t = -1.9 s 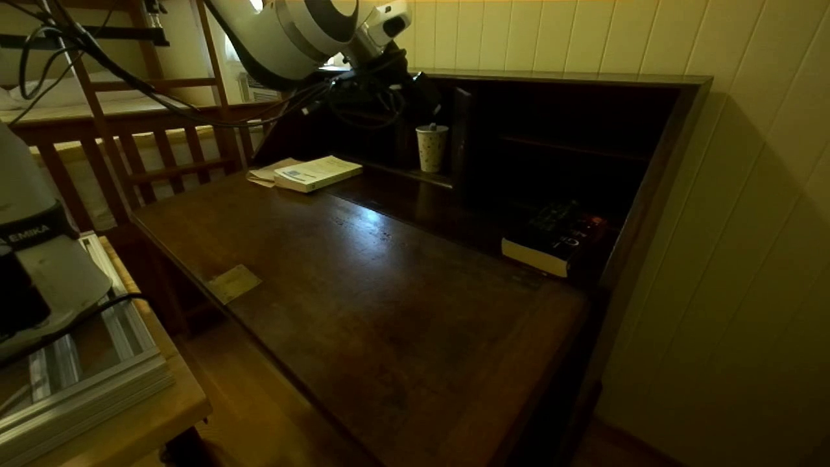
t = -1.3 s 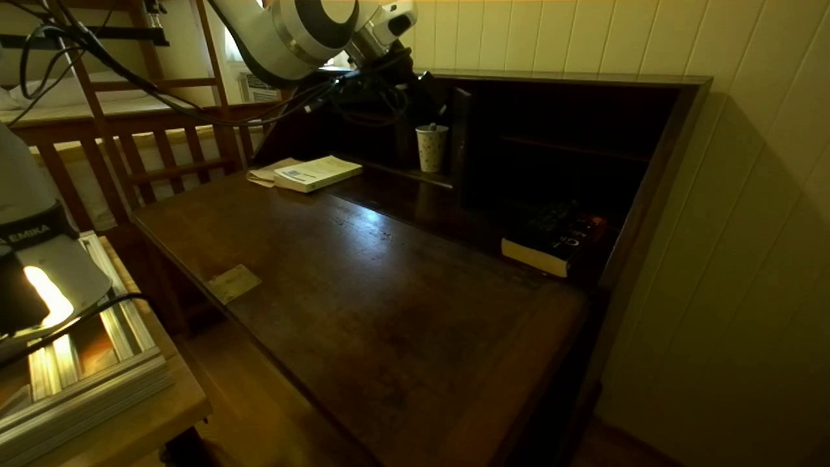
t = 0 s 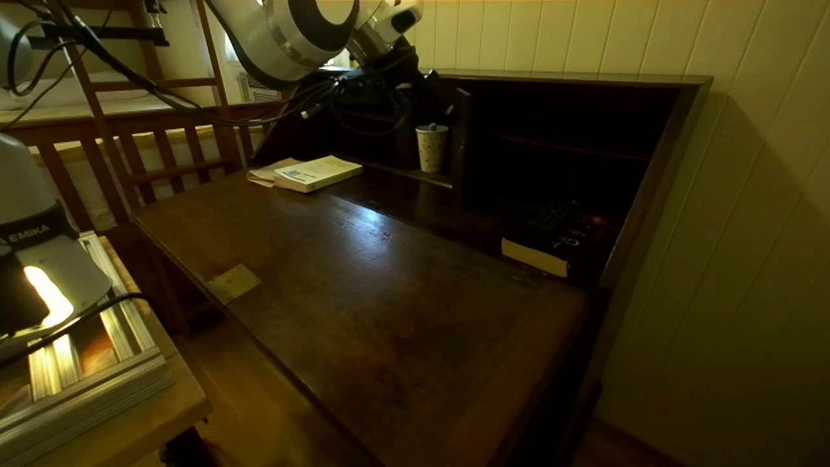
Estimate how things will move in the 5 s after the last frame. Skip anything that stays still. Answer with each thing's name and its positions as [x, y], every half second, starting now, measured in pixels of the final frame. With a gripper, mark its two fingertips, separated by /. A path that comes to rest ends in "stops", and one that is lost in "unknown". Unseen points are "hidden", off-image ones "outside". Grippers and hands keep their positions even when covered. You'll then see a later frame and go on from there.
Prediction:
gripper: [452, 123]/[424, 121] [443, 128]/[412, 127] [453, 116]/[422, 114] [475, 89]/[442, 84] [476, 87]/[444, 83] [466, 98]/[433, 92] [471, 99]/[437, 93] [478, 98]/[442, 93] [481, 91]/[443, 83] [482, 87]/[444, 76] [469, 94]/[432, 79]

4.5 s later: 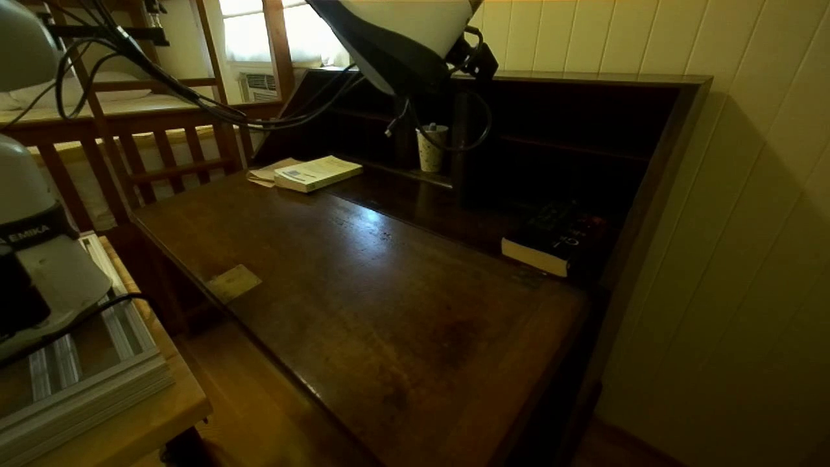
gripper: [482, 88]/[443, 76] [469, 94]/[431, 79] [464, 97]/[427, 81] [457, 104]/[422, 88] [451, 105]/[416, 90] [461, 107]/[426, 93] [477, 109]/[442, 98] [481, 108]/[446, 98] [473, 114]/[438, 102] [458, 113]/[424, 99] [443, 110]/[409, 96]

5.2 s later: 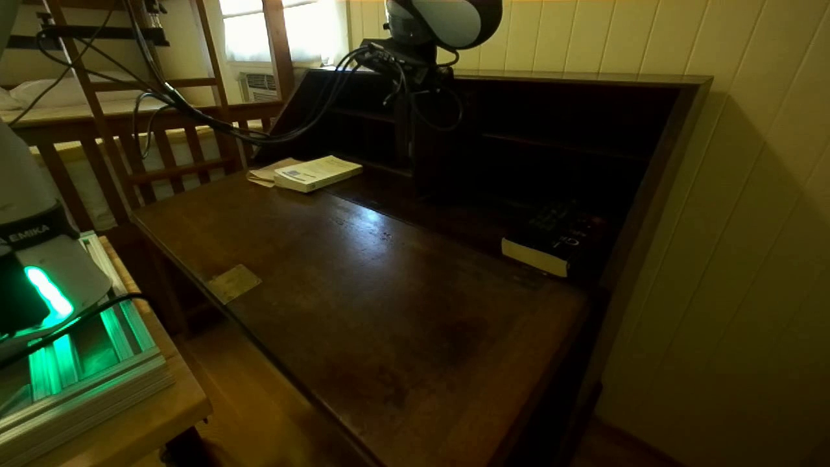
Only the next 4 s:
gripper: [435, 110]/[402, 96] [422, 109]/[390, 94] [413, 109]/[381, 95] [412, 111]/[381, 97] [415, 112]/[384, 98] [415, 104]/[383, 92] [415, 101]/[384, 94] [410, 99]/[381, 90] [402, 94]/[373, 83]

